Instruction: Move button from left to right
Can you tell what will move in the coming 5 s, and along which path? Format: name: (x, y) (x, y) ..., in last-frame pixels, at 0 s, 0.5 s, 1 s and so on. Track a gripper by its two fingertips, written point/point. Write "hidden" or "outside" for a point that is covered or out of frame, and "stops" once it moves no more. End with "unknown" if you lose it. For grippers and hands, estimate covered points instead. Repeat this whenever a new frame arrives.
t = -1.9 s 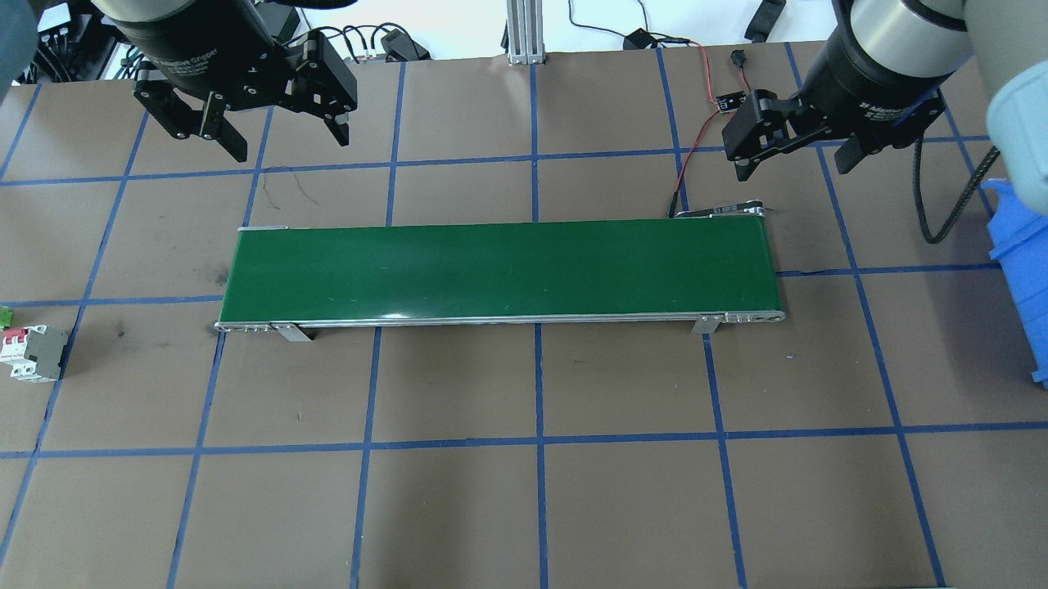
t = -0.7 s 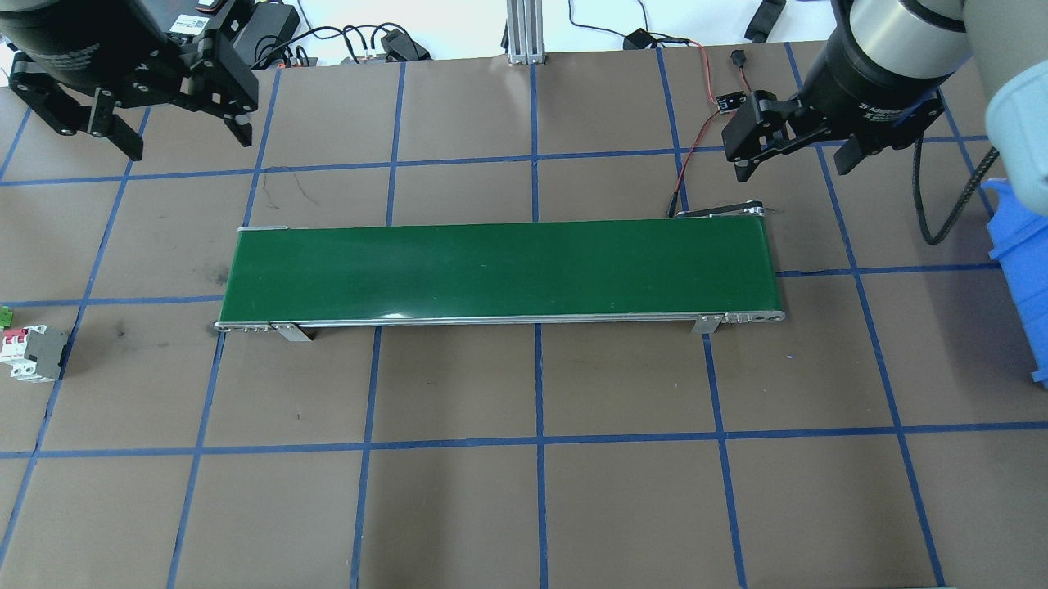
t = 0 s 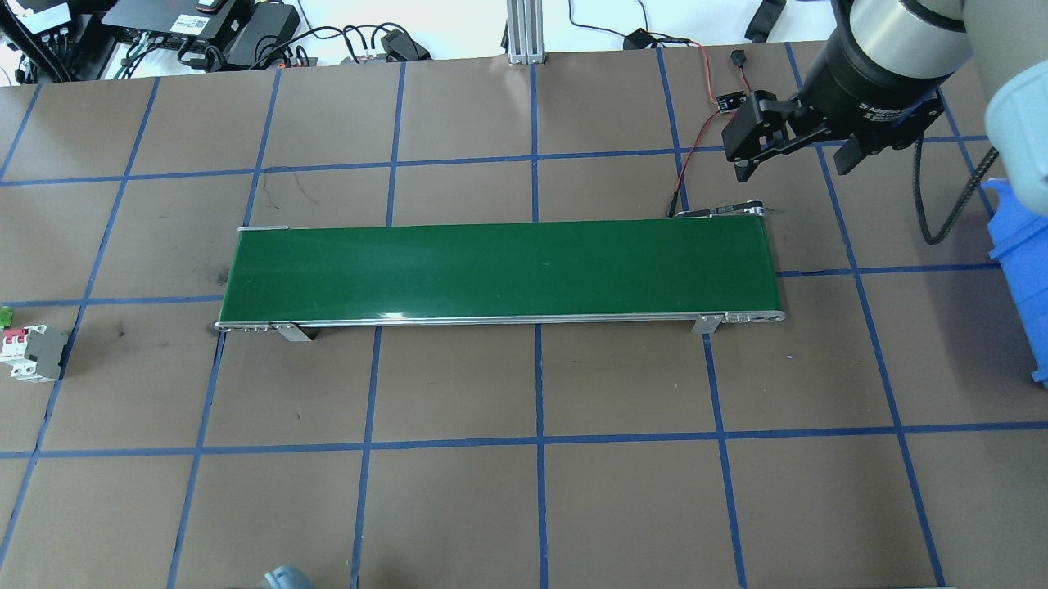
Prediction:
robot's left gripper: outside outside outside outside outside outside outside outside/(6, 319) outside outside outside

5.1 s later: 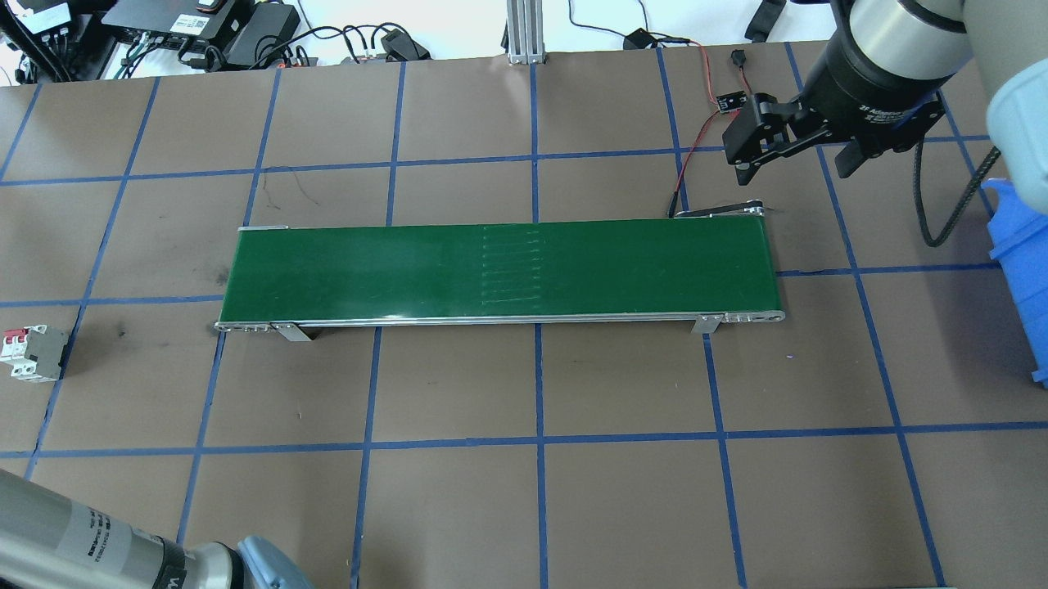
green-capped push button: hidden hidden (31, 191) (178, 234) (220, 249) (240, 267) (255, 280) (260, 283) (295, 283) (315, 281) (382, 281)
robot's left gripper: outside outside (73, 224)/(91, 208) (179, 251)/(190, 232) (222, 267)/(228, 248) (244, 288)/(248, 270) (255, 293)/(259, 275) (250, 312)/(263, 256) (255, 311)/(264, 256) (255, 311)/(265, 255) (243, 299)/(268, 241)
robot's right gripper: (743, 176)/(836, 170) (743, 176)/(837, 171) (743, 176)/(837, 170) (743, 176)/(837, 170) (743, 176)/(836, 171) (743, 177)/(836, 171) (743, 177)/(836, 172) (743, 177)/(836, 172) (743, 178)/(836, 172) (731, 212)/(820, 208) (704, 248)/(780, 245)

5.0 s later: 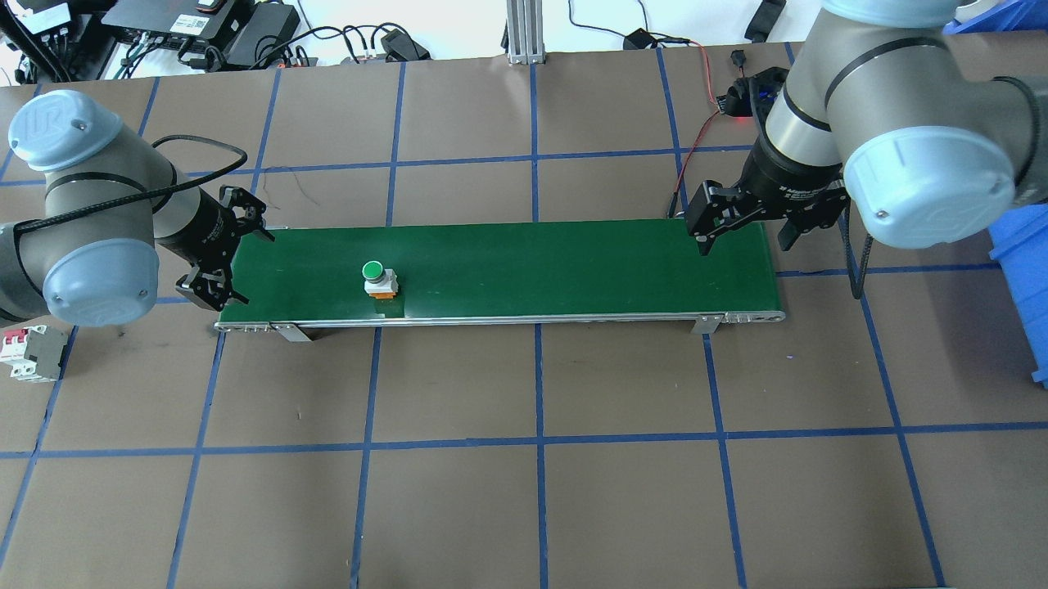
green-capped push button: (380, 281) (421, 280) (464, 279) (511, 277) (556, 276) (602, 275) (649, 275) (680, 277) (728, 244) (851, 201) (938, 201)
robot's left gripper: (244, 301)/(267, 243) (237, 235)/(291, 186) (175, 173)/(258, 138) (202, 173)/(292, 148) (209, 168)/(300, 142) (207, 167)/(298, 141) stops
robot's right gripper: (705, 247)/(782, 244) (694, 260)/(766, 258) (674, 260)/(745, 264) (670, 259)/(740, 265) (652, 256)/(721, 258) (619, 253)/(686, 256) (628, 259)/(665, 261) (677, 279)/(679, 279) (714, 253)/(714, 253) (853, 200)/(853, 200) outside

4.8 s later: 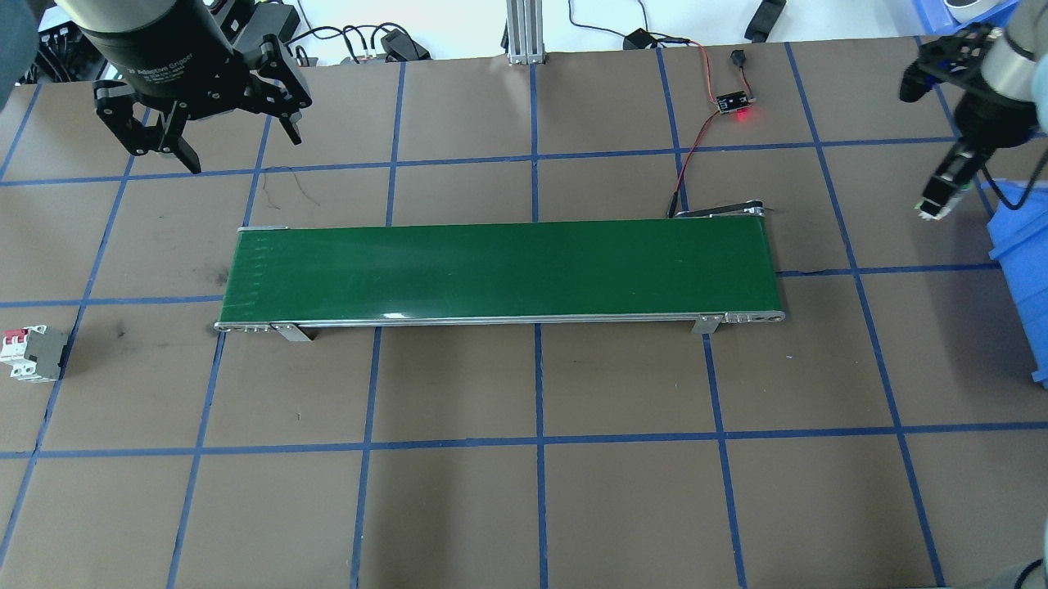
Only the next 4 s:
robot's right gripper: (992, 204)/(992, 204) outside outside outside outside outside (841, 197)/(900, 157) (710, 223)/(792, 201) (689, 214)/(776, 197)

